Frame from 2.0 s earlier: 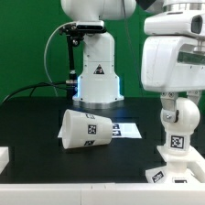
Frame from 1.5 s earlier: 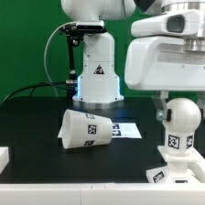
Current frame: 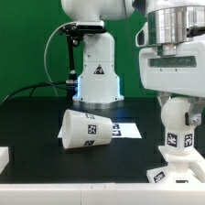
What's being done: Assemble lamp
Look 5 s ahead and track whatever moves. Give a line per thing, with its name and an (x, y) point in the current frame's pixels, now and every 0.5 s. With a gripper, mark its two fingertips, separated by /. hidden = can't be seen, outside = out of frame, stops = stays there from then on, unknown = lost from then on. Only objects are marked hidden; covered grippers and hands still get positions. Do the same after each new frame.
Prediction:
white lamp bulb: (180, 126) (181, 126) (182, 126) (183, 126) (182, 126) (180, 126) (180, 126) (180, 126) (180, 126) (181, 126) (176, 124)
white lamp base: (178, 173) (178, 173) (178, 173) (178, 173) (178, 173) (178, 173) (178, 173) (177, 173) (177, 173) (177, 173) (173, 171)
gripper: (171, 118)/(192, 123) (167, 118)/(202, 123) (164, 119)/outside (166, 122)/(203, 118) (169, 123)/(197, 119) (165, 122)/(201, 121) (166, 121)/(201, 123) (167, 121)/(200, 123) (162, 119)/outside (161, 120)/(202, 118) (159, 118)/(197, 119)

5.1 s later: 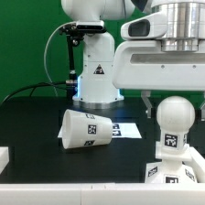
gripper: (158, 118)/(196, 119) (157, 118)/(195, 119) (153, 118)/(199, 120) (151, 101)/(198, 101) (146, 87)/(193, 87) (109, 76)/(153, 73) (100, 76)/(142, 72) (96, 78)/(135, 77) (95, 81)/(131, 79) (104, 107)/(128, 103) (111, 109)/(125, 106)

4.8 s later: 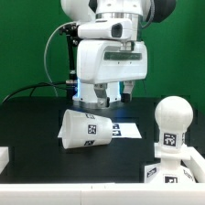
gripper: (106, 106)/(124, 102) (123, 115)/(129, 112) (125, 117)/(122, 113) (145, 128)/(140, 125) (148, 131)/(143, 129) (157, 138)/(152, 133) (164, 138)/(159, 133) (159, 129)/(150, 126) (157, 129)/(148, 126) (152, 129)/(144, 125) (155, 135)/(151, 129)

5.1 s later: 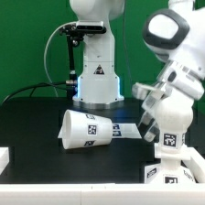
white lamp shade: (86, 129) (86, 129) (86, 129) (84, 129) (82, 129) (80, 128) (84, 110) (88, 86) (82, 81) (79, 77) (76, 73)
gripper: (154, 137)/(148, 130) (127, 139)/(119, 128) (125, 141)/(117, 130) (109, 147)/(101, 134) (105, 144)/(100, 136) (103, 140)/(102, 139) (106, 125)/(106, 125) (110, 107)/(110, 107) (94, 76)/(95, 75) (76, 70)/(77, 70) (83, 69)/(84, 69)

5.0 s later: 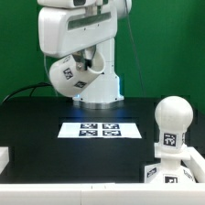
white lamp bulb: (173, 124) (173, 124) (173, 124) (173, 124) (173, 124) (173, 124) (173, 124) (173, 124) (173, 123) (169, 119) (165, 118)
white lamp base: (171, 170) (171, 170) (171, 170) (171, 170) (171, 170) (171, 170) (171, 170) (171, 170) (170, 169) (167, 165) (162, 163)
white lamp shade: (76, 73) (90, 70) (101, 69) (111, 72) (98, 77) (91, 75) (119, 68) (140, 59) (158, 64) (160, 82) (160, 94)
gripper: (83, 69)/(84, 69) (91, 64)/(92, 63) (95, 62)/(97, 61) (97, 62)/(99, 61) (78, 60)/(81, 59) (70, 55)/(72, 55) (95, 48)/(97, 47) (118, 41)/(121, 40) (139, 44)/(141, 43) (145, 63)/(148, 62) (145, 73)/(147, 72)

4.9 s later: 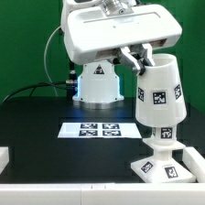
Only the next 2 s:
white lamp base: (163, 163) (159, 163) stops
white lamp shade: (160, 92) (159, 101) (160, 117) (161, 122) (161, 122)
gripper: (145, 72)/(147, 72) (142, 81)/(144, 80) (138, 86)/(149, 83) (119, 84)/(154, 77) (85, 79)/(124, 73)

